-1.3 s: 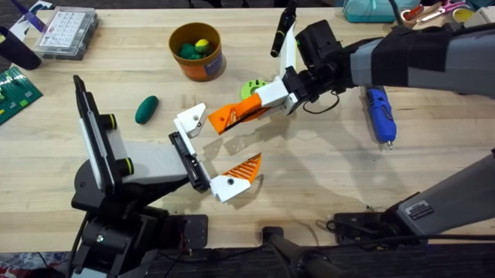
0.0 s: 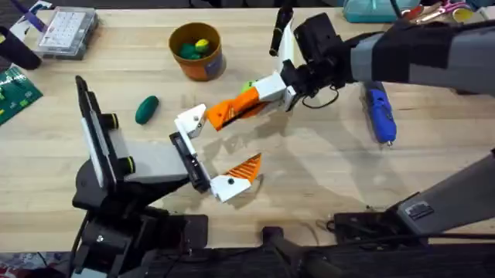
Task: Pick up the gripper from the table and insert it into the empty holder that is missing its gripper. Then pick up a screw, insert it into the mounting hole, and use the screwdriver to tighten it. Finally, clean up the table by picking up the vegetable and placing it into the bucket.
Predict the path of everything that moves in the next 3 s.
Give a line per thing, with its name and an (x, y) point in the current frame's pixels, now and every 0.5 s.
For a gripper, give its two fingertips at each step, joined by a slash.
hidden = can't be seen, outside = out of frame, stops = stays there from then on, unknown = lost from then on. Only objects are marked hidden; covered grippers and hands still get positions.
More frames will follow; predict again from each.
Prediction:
orange gripper finger piece: (227, 113) (222, 112) (218, 111) (212, 113) (206, 115) stops
left gripper: (261, 153)/(205, 105) (259, 150)/(202, 104) (258, 147)/(199, 102) (257, 145)/(198, 102) (256, 143)/(197, 102) stops
right gripper: (220, 125)/(226, 125) (215, 125)/(221, 125) (211, 124)/(216, 124) (202, 126)/(208, 126) (193, 128)/(199, 128) stops

